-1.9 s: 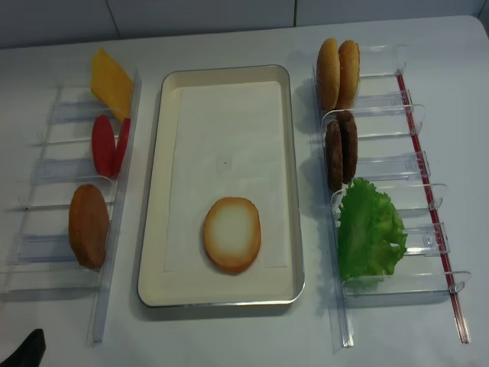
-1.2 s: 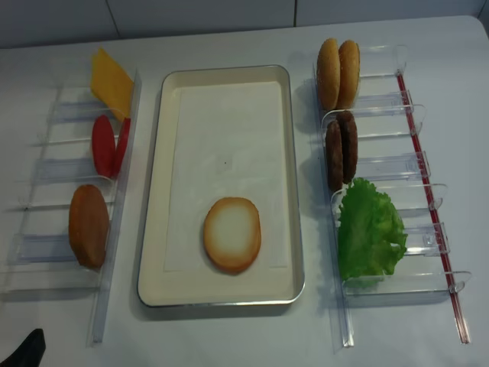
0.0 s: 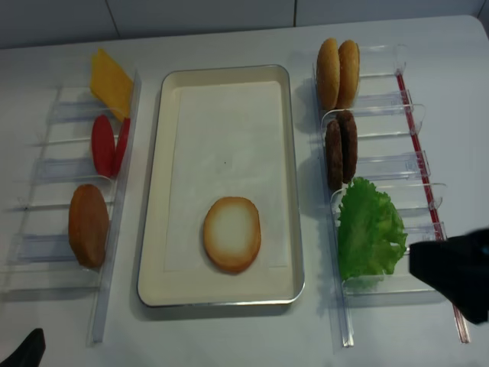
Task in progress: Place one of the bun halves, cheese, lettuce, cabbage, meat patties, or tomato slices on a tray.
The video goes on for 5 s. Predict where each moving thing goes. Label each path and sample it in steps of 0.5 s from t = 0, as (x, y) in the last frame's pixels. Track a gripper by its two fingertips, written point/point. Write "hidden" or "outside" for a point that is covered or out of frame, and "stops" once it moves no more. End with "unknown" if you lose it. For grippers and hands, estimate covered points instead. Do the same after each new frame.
round green lettuce leaf: (362, 229) (362, 229) (362, 229) (361, 228) (359, 225) (356, 220) (319, 186) (256, 198) (195, 218) (203, 229) (222, 229)
right gripper: (411, 269)/(411, 248) (384, 243)/(383, 225) (366, 229)/(371, 217) (362, 225)/(370, 215) (362, 219)/(368, 212) (361, 213)/(364, 207) (323, 183)/(325, 177) (251, 189)/(256, 186) (179, 202)/(186, 202) (187, 214)/(194, 213) (207, 215)/(214, 214)

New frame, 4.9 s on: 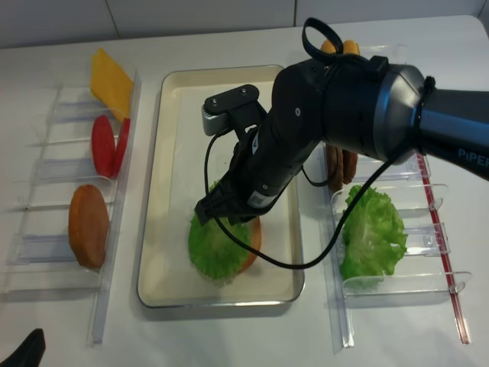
round green lettuce leaf: (219, 230) (229, 225) (232, 228) stops
right gripper: (206, 216)/(212, 215) (211, 213)/(218, 212) (212, 212)/(237, 211) (232, 179)/(256, 183) (252, 146)/(275, 154) (321, 128)/(344, 147) (407, 134)/(430, 165) outside outside outside outside

